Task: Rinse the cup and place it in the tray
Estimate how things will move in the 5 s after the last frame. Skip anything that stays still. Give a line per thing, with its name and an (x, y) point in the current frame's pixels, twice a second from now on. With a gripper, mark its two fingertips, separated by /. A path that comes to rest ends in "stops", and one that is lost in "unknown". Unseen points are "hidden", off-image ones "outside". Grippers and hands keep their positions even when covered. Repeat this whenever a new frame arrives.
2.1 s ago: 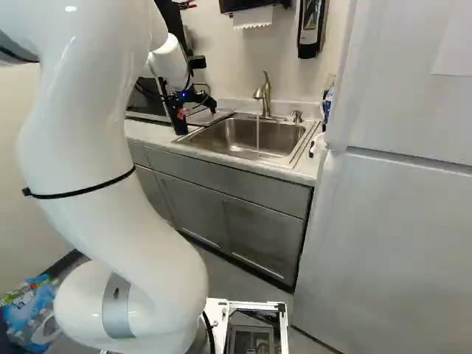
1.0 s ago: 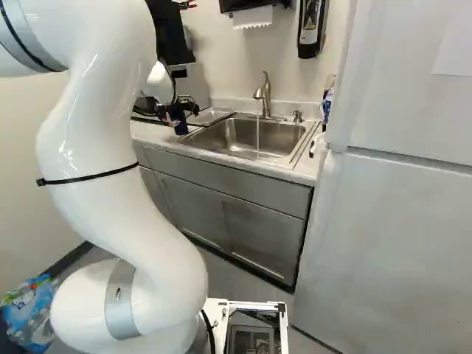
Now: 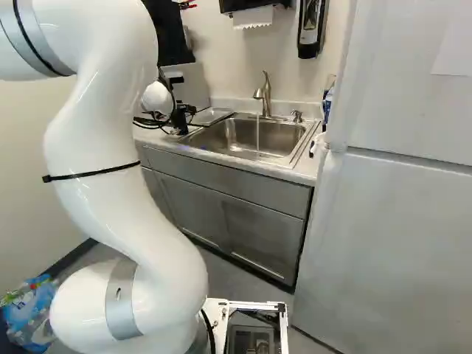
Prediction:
dark blue cup: (179, 122) (179, 122) (179, 122) (179, 122) (180, 122) (181, 122) (181, 119) (184, 115) (189, 109) (195, 105) (206, 106)
black robot gripper: (169, 123)/(194, 114) (168, 121)/(194, 114) (167, 118)/(193, 115) (167, 116)/(194, 114) (169, 115)/(192, 113) (172, 115)/(188, 114) (172, 112)/(189, 111) (175, 107)/(192, 106) (180, 102)/(198, 101) (186, 98)/(204, 97) (197, 98)/(215, 97)

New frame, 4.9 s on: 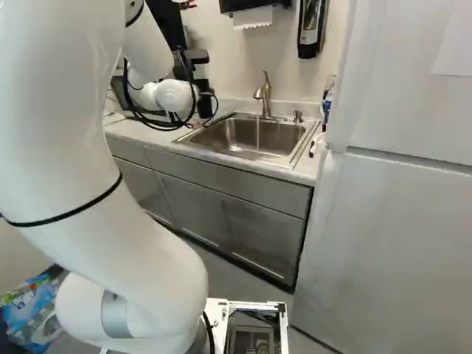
dark blue cup: (204, 105) (215, 106) (226, 111) (234, 116) (239, 123) (246, 129) (253, 131) stops
black robot gripper: (195, 98)/(212, 97) (206, 99)/(223, 98) (217, 104)/(235, 103) (225, 109)/(243, 108) (230, 116)/(248, 115) (237, 122)/(255, 121) (244, 124)/(261, 123) stops

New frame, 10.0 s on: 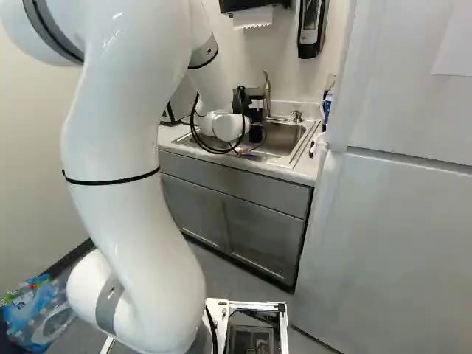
dark blue cup: (255, 130) (255, 130) (255, 130) (255, 130) (255, 130) (252, 129) (245, 128) (238, 126) (228, 121) (220, 116) (216, 111)
black robot gripper: (246, 122)/(264, 122) (246, 122)/(264, 122) (246, 122)/(264, 122) (246, 122)/(264, 122) (246, 122)/(264, 122) (244, 122)/(261, 121) (236, 121)/(254, 120) (229, 118)/(247, 118) (219, 113)/(237, 113) (211, 108)/(229, 108) (207, 104)/(225, 104)

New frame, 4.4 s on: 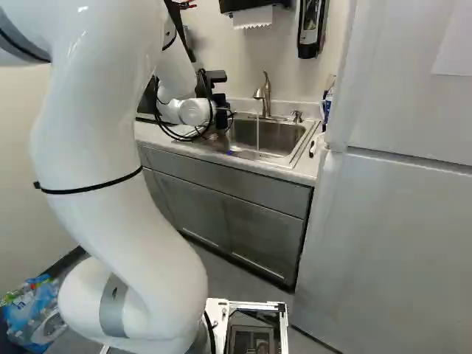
dark blue cup: (221, 117) (217, 112) (213, 108) (210, 105) (208, 104) (207, 103) (206, 101) (206, 100) (206, 98) stops
black robot gripper: (212, 109)/(229, 108) (208, 105)/(226, 104) (204, 101)/(222, 100) (202, 97)/(219, 99) (203, 95)/(218, 101) (204, 93)/(218, 104) (206, 91)/(215, 105) (208, 90)/(214, 106) (210, 90)/(212, 107) (212, 90)/(211, 107) (214, 91)/(208, 106)

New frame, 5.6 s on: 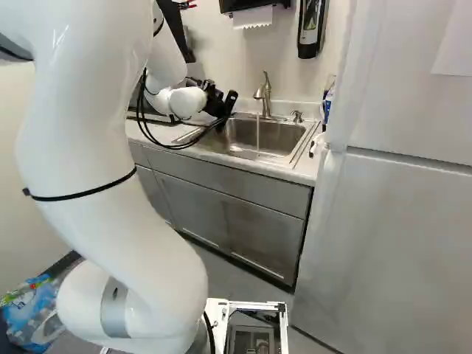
dark blue cup: (207, 95) (207, 95) (207, 96) (206, 97) (206, 99) (206, 101) (207, 102) (208, 104) (209, 105) stops
black robot gripper: (215, 91)/(208, 106) (215, 91)/(208, 106) (213, 90)/(210, 107) (211, 90)/(211, 107) (209, 90)/(213, 106) (207, 91)/(215, 106) (205, 92)/(216, 104) (204, 94)/(218, 103) (203, 96)/(219, 100) stops

